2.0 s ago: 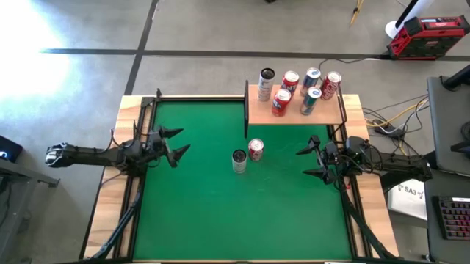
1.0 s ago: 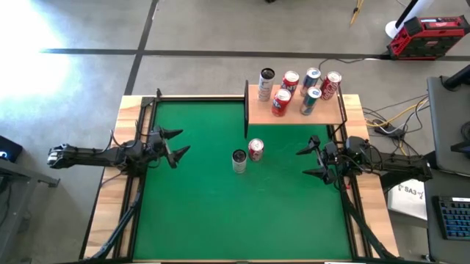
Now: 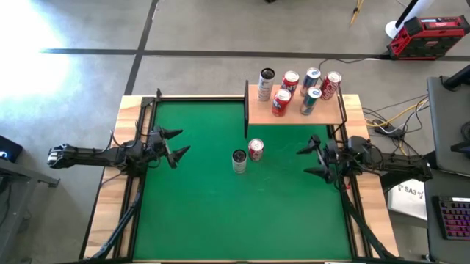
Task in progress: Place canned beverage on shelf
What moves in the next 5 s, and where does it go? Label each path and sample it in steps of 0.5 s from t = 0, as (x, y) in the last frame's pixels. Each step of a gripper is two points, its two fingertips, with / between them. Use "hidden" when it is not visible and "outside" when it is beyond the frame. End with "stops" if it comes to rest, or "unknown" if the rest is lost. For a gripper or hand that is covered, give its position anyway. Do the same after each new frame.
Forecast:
robot's right gripper: (303, 171)/(297, 154) (302, 149)/(300, 140) (295, 152)/(304, 144) (274, 160)/(284, 154) (270, 160)/(283, 153) (258, 160)/(272, 150) (250, 158)/(265, 148) (246, 150)/(263, 144) (245, 148)/(263, 146) (246, 146)/(261, 145) (254, 148)/(267, 148)

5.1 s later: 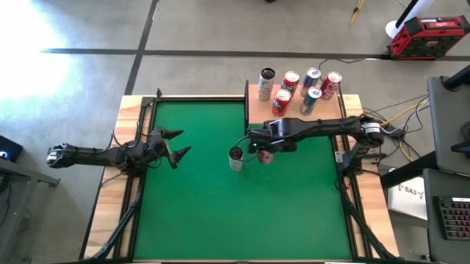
dark red soda can: (266, 153) (282, 150) hidden hidden (320, 124) (330, 114) (330, 111) (330, 109) (330, 107) stops
robot's right gripper: (256, 148)/(270, 147) (272, 145)/(286, 146) (291, 138)/(306, 142) (306, 126)/(319, 132) (319, 117)/(331, 122) (326, 107)/(341, 112) (326, 99)/(340, 106) (327, 97)/(340, 103) (325, 96)/(339, 101) stops

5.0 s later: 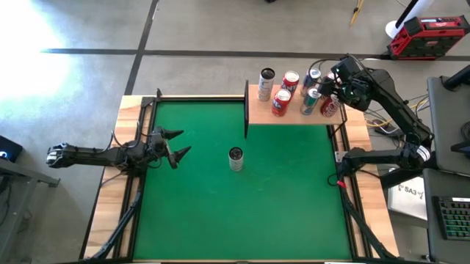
robot's right gripper: (327, 93)/(341, 99) (325, 93)/(342, 100) (324, 100)/(342, 108) (319, 110)/(337, 116) (295, 118)/(313, 118) (281, 115)/(300, 115) (272, 104)/(290, 111) (271, 98)/(288, 107) (269, 97)/(286, 107) (271, 98)/(285, 107) (273, 101)/(286, 106)

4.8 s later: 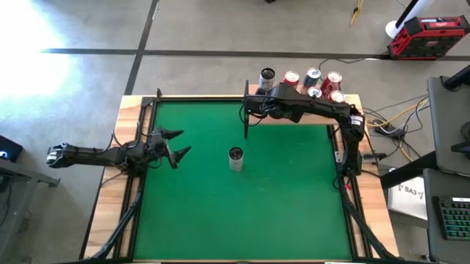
robot's right gripper: (272, 100)/(285, 106) (276, 101)/(291, 103) (274, 104)/(288, 105) (276, 105)/(290, 104) (277, 107)/(291, 104) (280, 105)/(294, 103) (280, 105)/(298, 105) (281, 106)/(298, 108) (280, 107)/(297, 110) (281, 105)/(297, 110) (280, 106)/(293, 109)

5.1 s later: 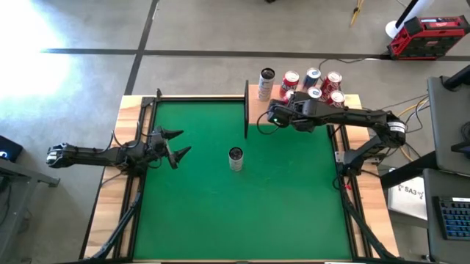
robot's right gripper: (281, 106)/(293, 109) (282, 108)/(293, 109) (283, 116)/(292, 116) (273, 130)/(284, 128) (253, 153)/(267, 144) (234, 161)/(251, 156) (229, 157)/(247, 154) (229, 157)/(245, 153) stops

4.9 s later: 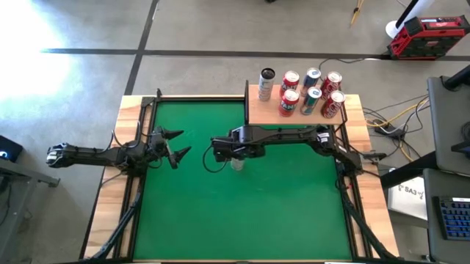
slim white can with black top: (237, 158) (246, 148) (257, 131) (262, 121) (264, 113) (266, 105) (265, 103) stops
robot's right gripper: (230, 155)/(241, 154) (238, 147)/(250, 146) (253, 130)/(266, 129) (259, 113)/(272, 111) (263, 104)/(275, 101) (261, 102)/(273, 100) (260, 103)/(272, 100) (258, 104)/(273, 100) (258, 104)/(274, 100) (257, 103)/(273, 104) (257, 99)/(272, 103)

